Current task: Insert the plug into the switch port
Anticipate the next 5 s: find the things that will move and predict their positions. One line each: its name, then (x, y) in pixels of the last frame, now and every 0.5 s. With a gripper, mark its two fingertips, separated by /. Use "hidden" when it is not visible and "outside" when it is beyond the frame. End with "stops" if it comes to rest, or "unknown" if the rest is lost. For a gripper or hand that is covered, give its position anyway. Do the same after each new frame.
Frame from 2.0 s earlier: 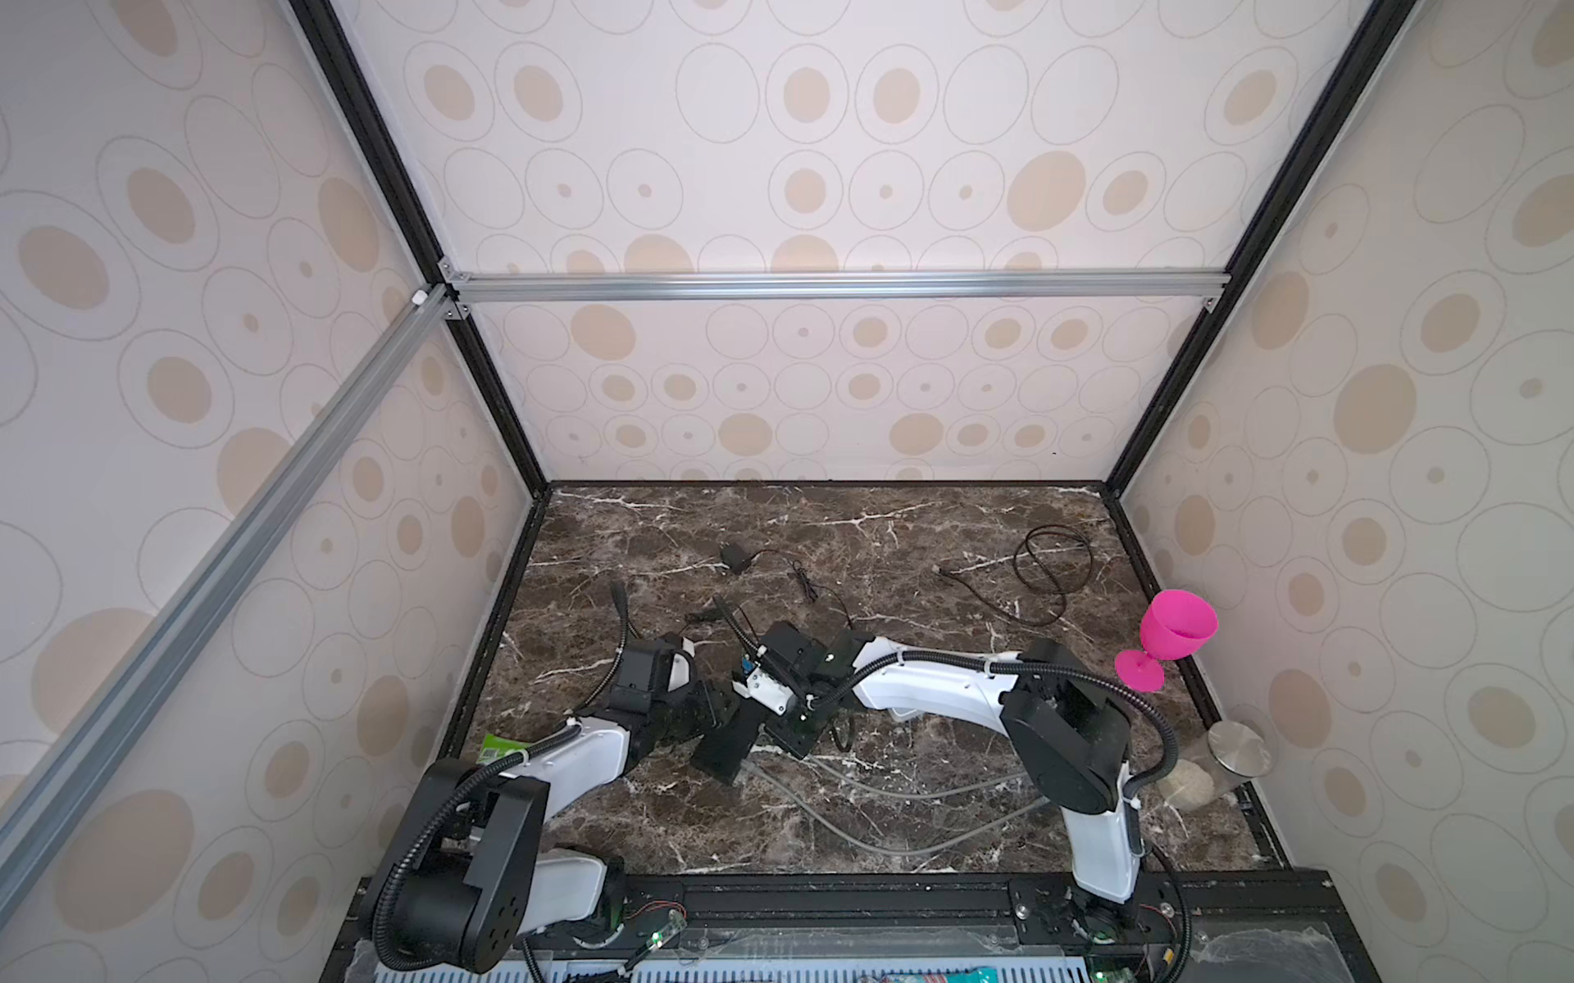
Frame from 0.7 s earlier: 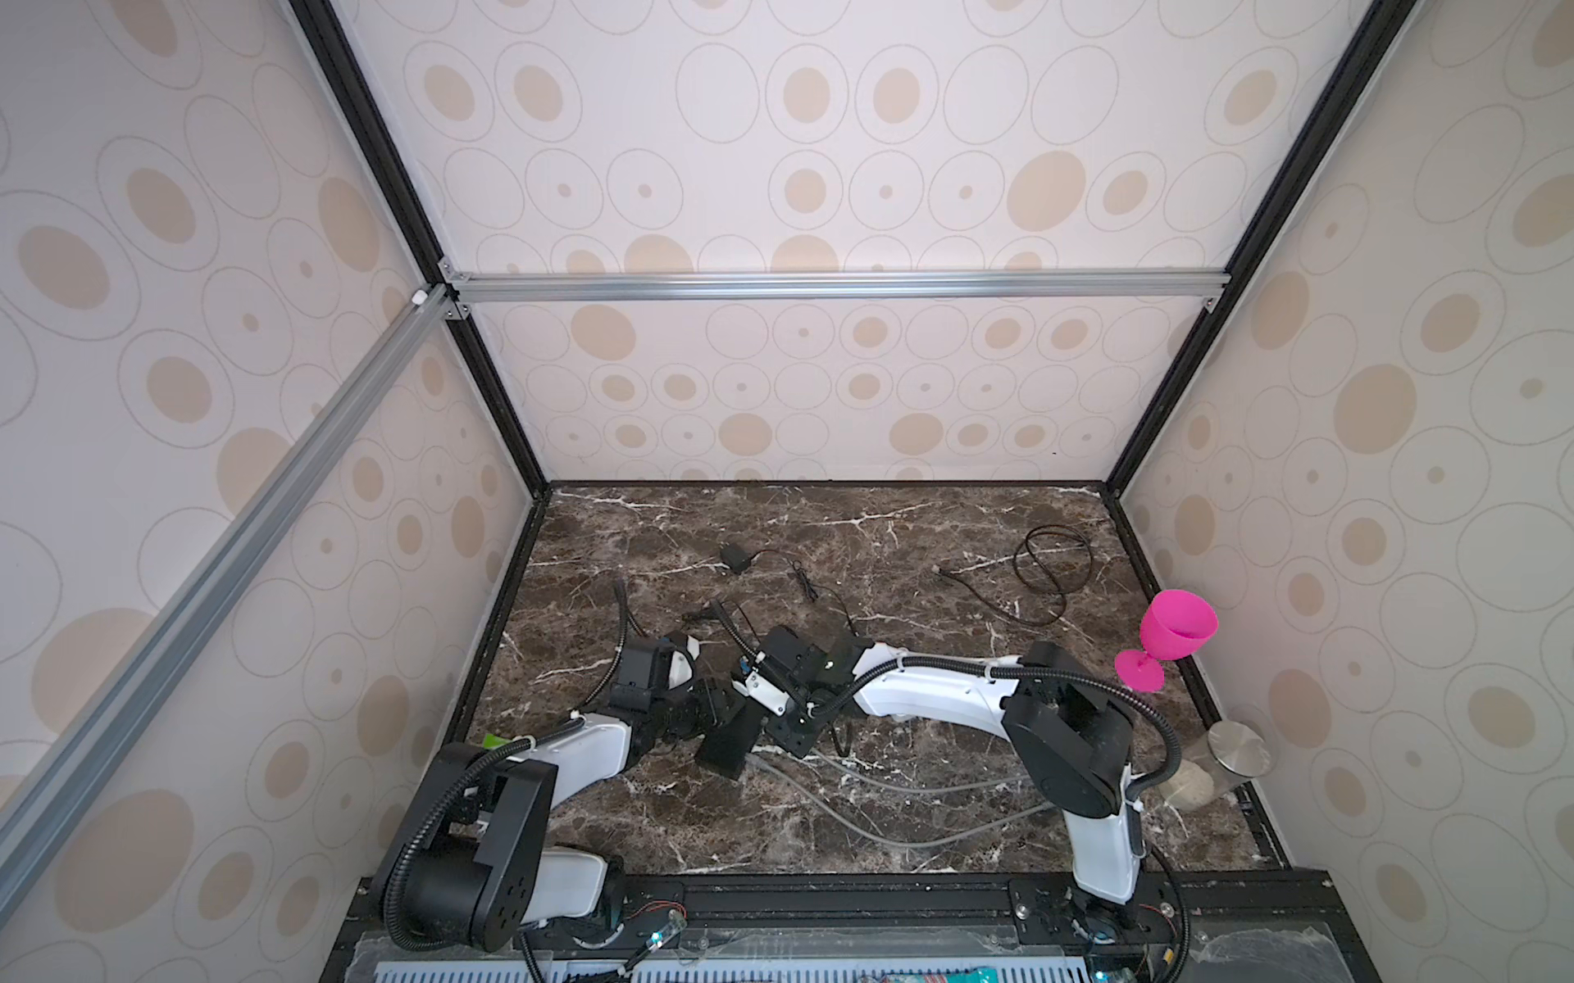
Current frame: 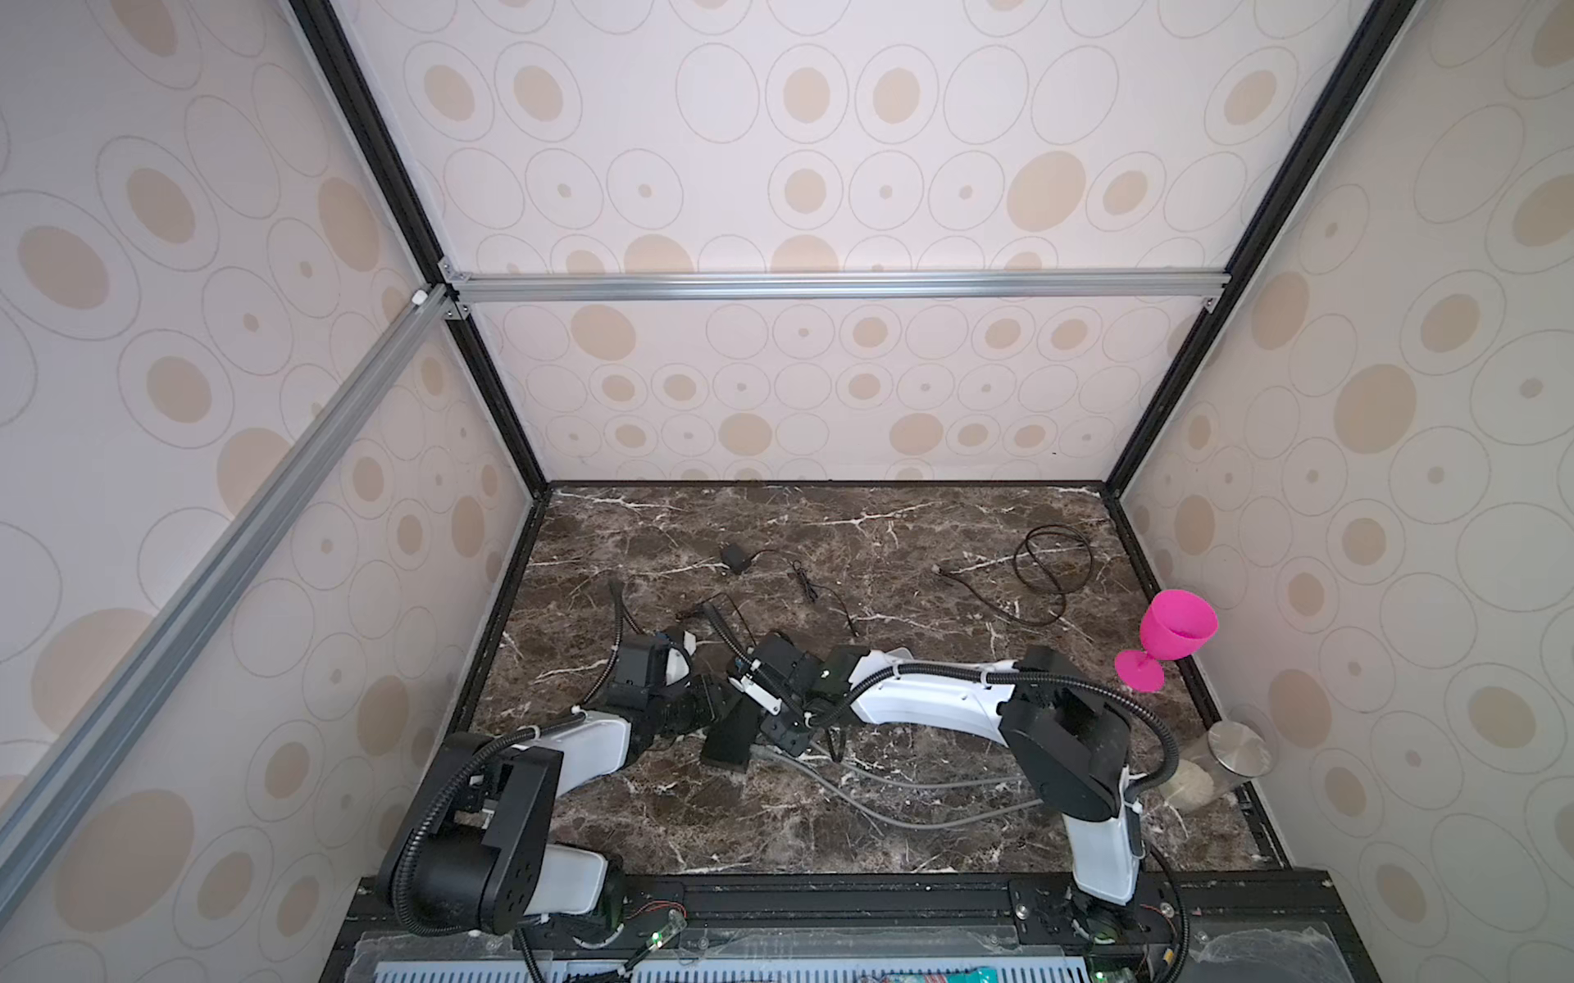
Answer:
black network switch: (733, 725) (740, 735) (744, 733) (742, 726) (739, 720) (735, 714) (733, 708) (748, 712) (754, 714) (761, 715) (770, 715)
left gripper: (728, 695)/(716, 723) (738, 703)/(721, 730) (740, 701)/(722, 728) (739, 697)/(720, 724) (737, 693)/(717, 720) (732, 688)/(714, 715) (728, 684)/(713, 711) (744, 685)/(727, 712) (749, 687)/(732, 714) (757, 677)/(743, 703) (772, 641)/(762, 668)
right gripper: (762, 732)/(775, 747) (772, 742)/(784, 757) (774, 740)/(786, 755) (772, 734)/(784, 749) (769, 727)/(781, 743) (765, 722)/(777, 738) (763, 716)/(776, 731) (780, 721)/(792, 738) (786, 724)/(798, 741) (797, 727)/(809, 745) (812, 730)/(824, 750)

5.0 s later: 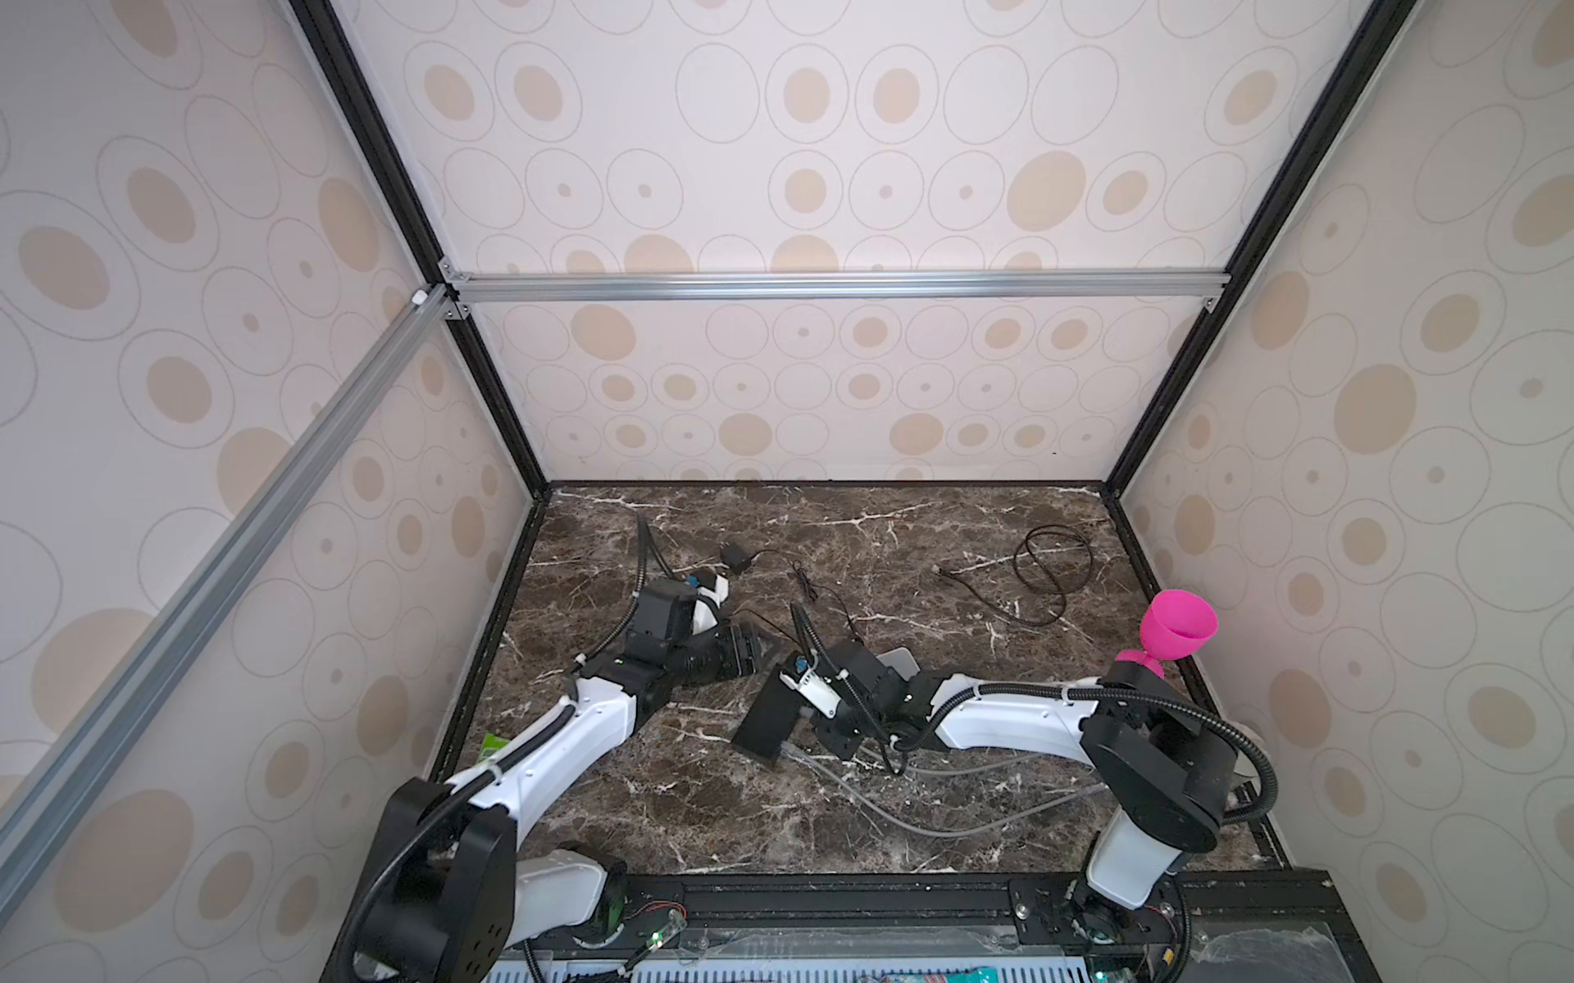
black network switch: (770, 715) (744, 717) (734, 724) stops
black power adapter with cord: (738, 558) (738, 558) (738, 558) (738, 558) (738, 558) (738, 558) (738, 558) (738, 558) (742, 560) (771, 575) (793, 593)
left gripper: (772, 641)/(762, 668) (718, 654)/(719, 690) (714, 661)/(717, 700) (716, 664)/(717, 703) (711, 664)/(711, 703) (709, 664)/(711, 703) (710, 663)/(712, 702) (713, 661)/(715, 698) (713, 661)/(716, 698) (744, 689)/(737, 726) (795, 711)/(784, 743)
right gripper: (812, 730)/(824, 750) (783, 730)/(796, 747) (786, 743)/(802, 762) (840, 750)/(858, 772) (892, 726)/(912, 750) (866, 659)/(883, 676) (848, 621)/(863, 634) (842, 626)/(857, 638) (849, 637)/(864, 651) (861, 655)/(876, 673) (859, 699)/(871, 717)

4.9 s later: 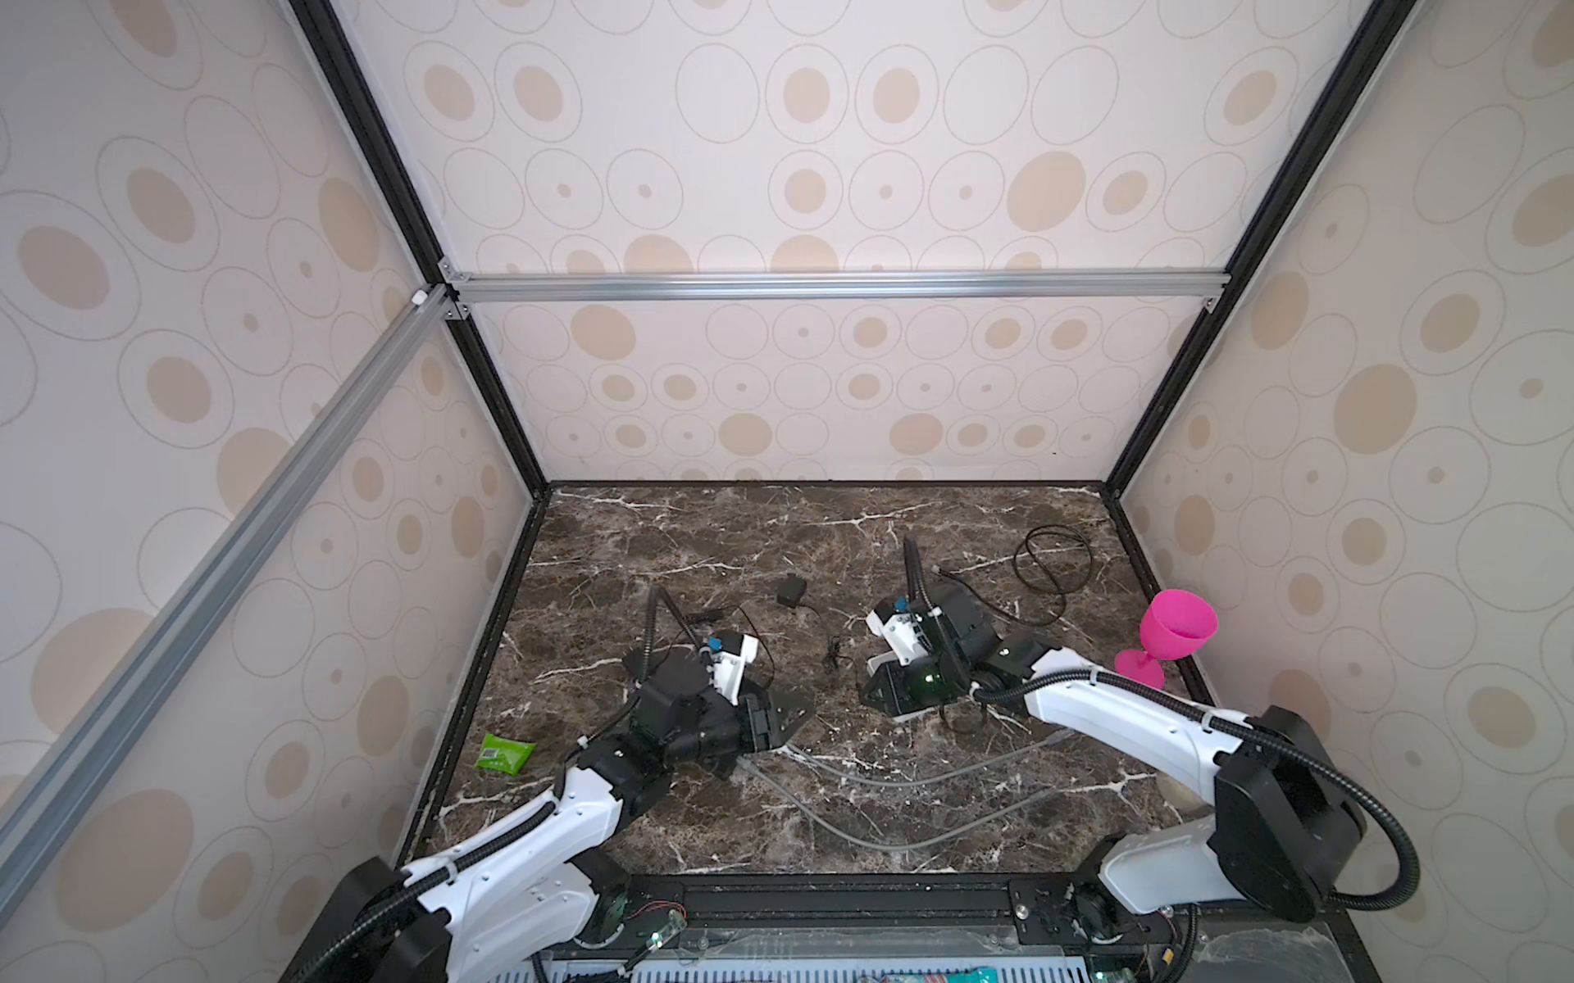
left gripper: (794, 708)/(782, 740) (798, 722)/(790, 754) (791, 718)/(783, 753) (782, 710)/(771, 748) (772, 702)/(760, 743) (707, 678)/(725, 724) (660, 661)/(702, 710) stops
right gripper: (861, 693)/(873, 710) (851, 724)/(861, 743) (844, 720)/(857, 740) (838, 708)/(855, 729) (832, 695)/(854, 717) (831, 708)/(851, 726) (831, 725)/(849, 740) (832, 735)/(850, 750) (838, 736)/(855, 751) stops

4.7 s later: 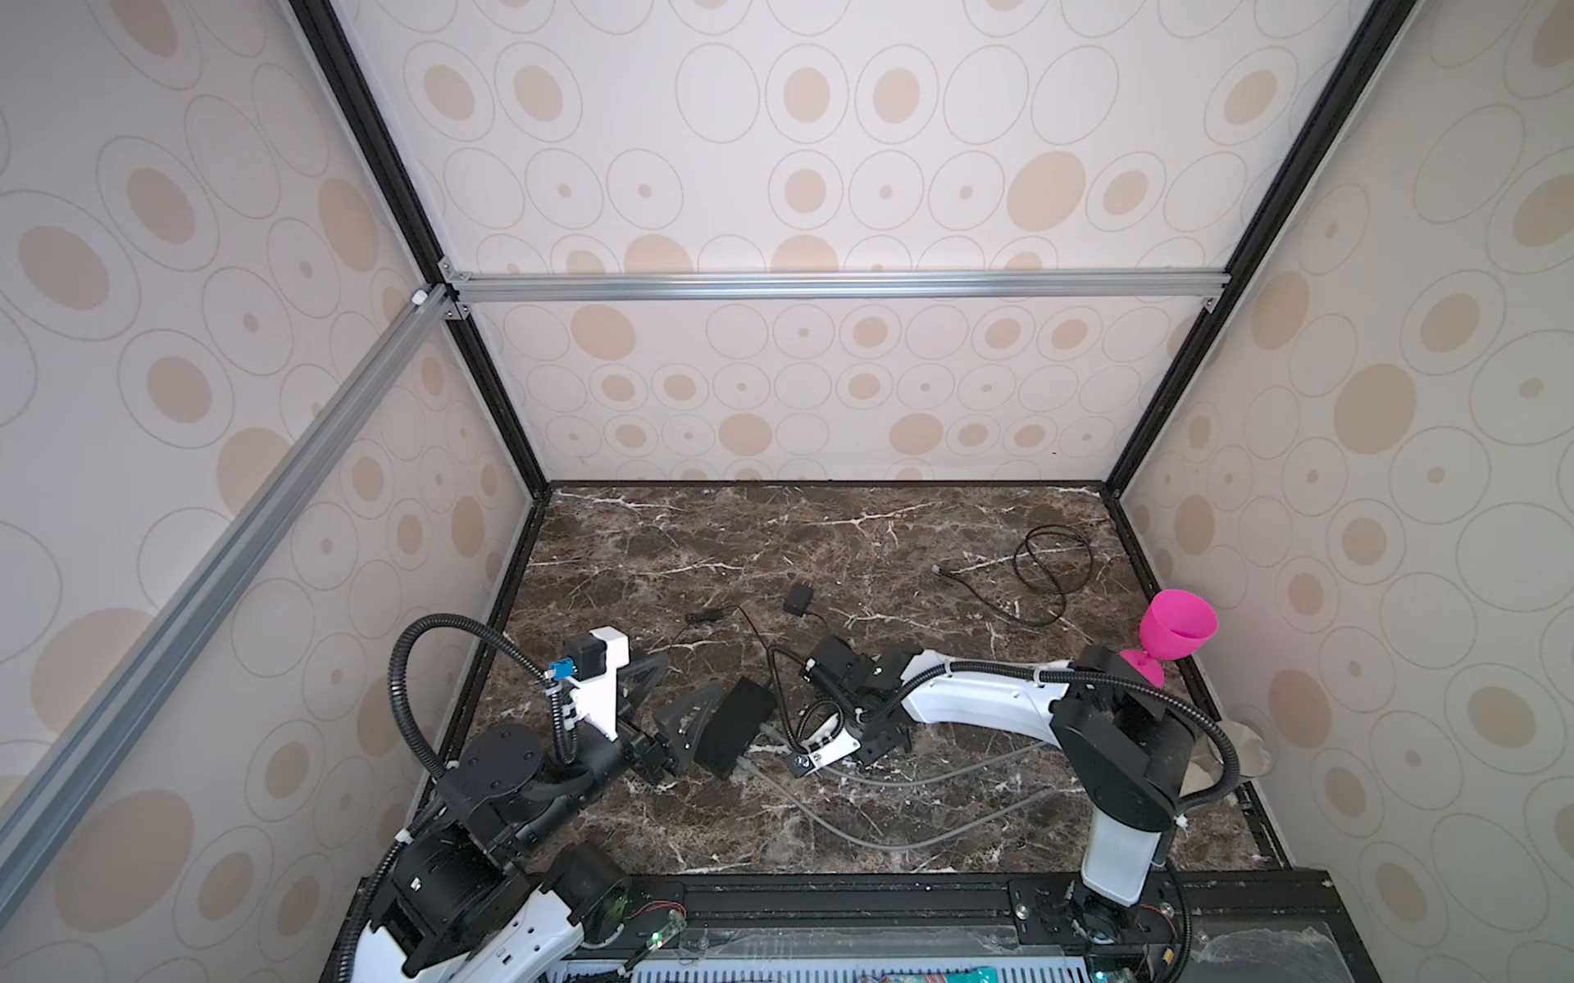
left gripper: (666, 661)/(706, 710) (668, 661)/(707, 710) (669, 661)/(708, 710) (676, 659)/(714, 707) (682, 656)/(720, 704) (689, 654)/(725, 700) (703, 654)/(745, 695) (703, 654)/(745, 698) (706, 659)/(745, 699) (741, 679)/(760, 709) (761, 689)/(770, 713)
right gripper: (846, 747)/(863, 762) (840, 745)/(857, 759) (834, 742)/(851, 757) (846, 749)/(864, 763) (858, 755)/(877, 770) (871, 762)/(890, 777) (851, 747)/(868, 762) (847, 745)/(864, 759) (858, 744)/(875, 759) (872, 740)/(891, 753) (874, 737)/(894, 750)

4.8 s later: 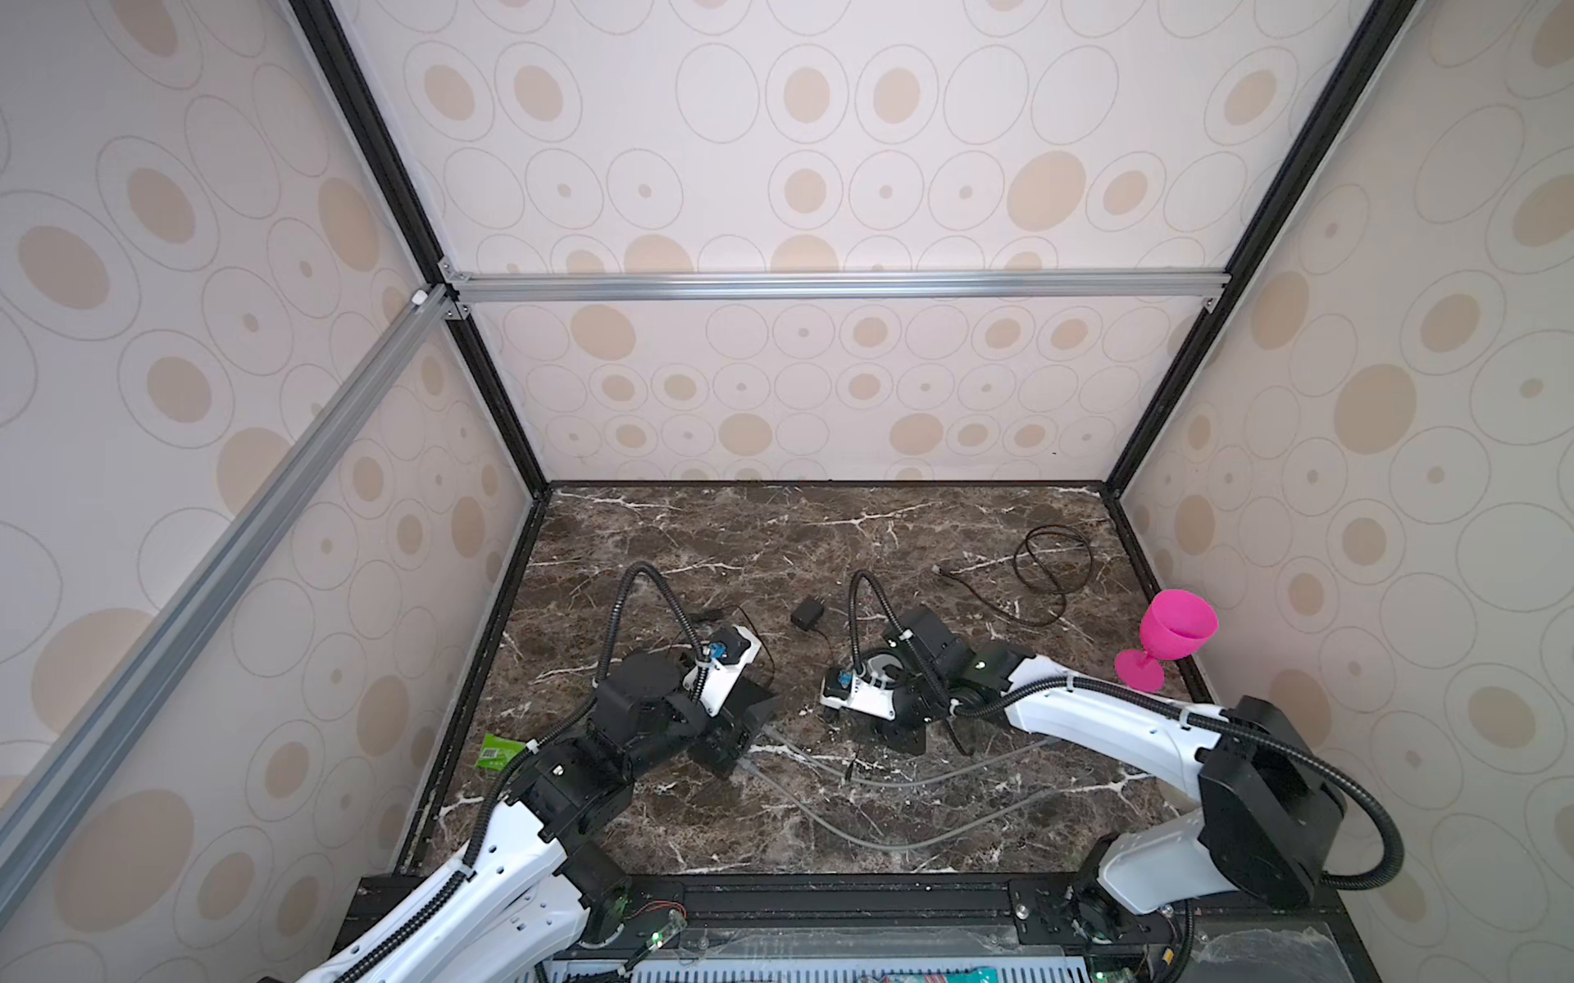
left gripper: (762, 691)/(770, 715) (760, 688)/(770, 711) (757, 685)/(770, 706) (755, 683)/(770, 703) (781, 701)/(776, 721) (805, 737)/(789, 764) (834, 735)/(814, 762) (841, 723)/(824, 750) (834, 718)/(819, 745) (836, 729)/(821, 754) (839, 741)/(822, 764)
right gripper: (880, 737)/(900, 750) (865, 736)/(884, 750) (849, 735)/(867, 750) (837, 738)/(854, 753) (834, 718)/(845, 735) (832, 685)/(840, 706) (831, 678)/(839, 700) (836, 681)/(844, 703) (846, 681)/(853, 705) (853, 716)/(864, 739) (861, 751)/(875, 772)

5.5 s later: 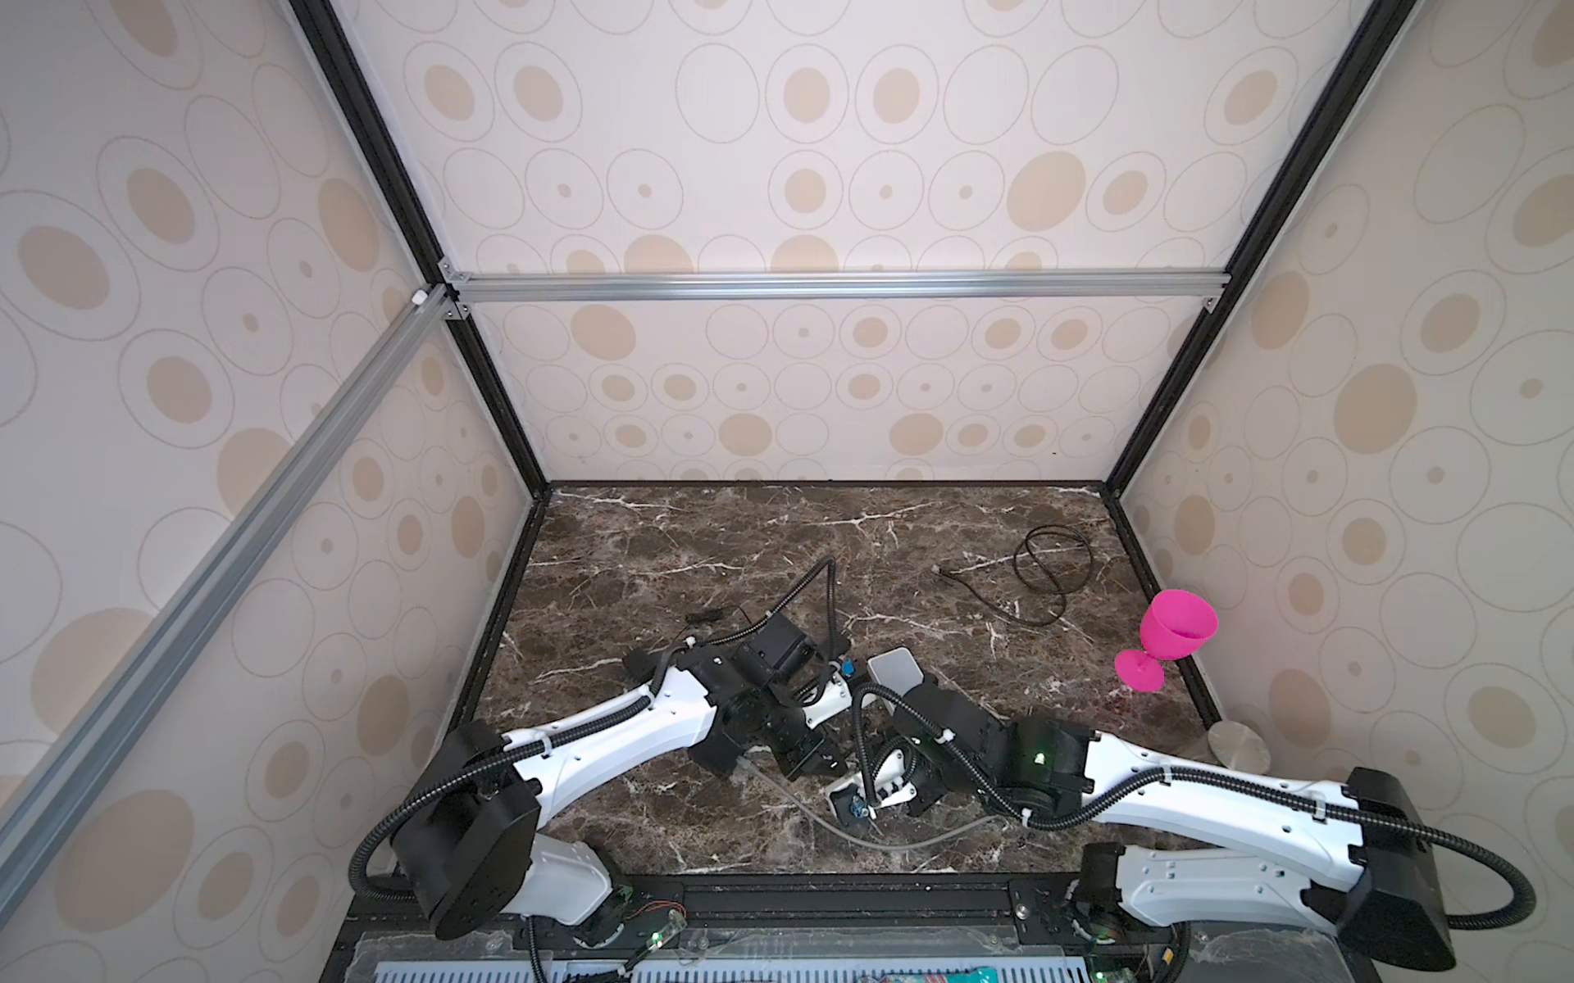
black power adapter with cord: (839, 646) (841, 649) (841, 649) (841, 650) (840, 654) (839, 659) (851, 676) (846, 686) (850, 694) stops
left gripper: (841, 752)/(824, 774) (841, 752)/(824, 774) (840, 752)/(823, 774) (831, 741)/(815, 764) (796, 688)/(781, 716) (762, 639)/(750, 671) (775, 654)/(762, 683) (782, 664)/(765, 691) (804, 669)/(790, 694) (826, 674)/(815, 697) (832, 679)/(822, 701)
right gripper: (868, 786)/(885, 806) (866, 786)/(883, 806) (860, 784)/(877, 803) (859, 781)/(876, 800) (875, 779)/(891, 797) (890, 777)/(905, 794) (866, 683)/(883, 705) (856, 668)/(876, 695) (859, 687)/(879, 712) (862, 706)/(882, 729) (862, 708)/(881, 729)

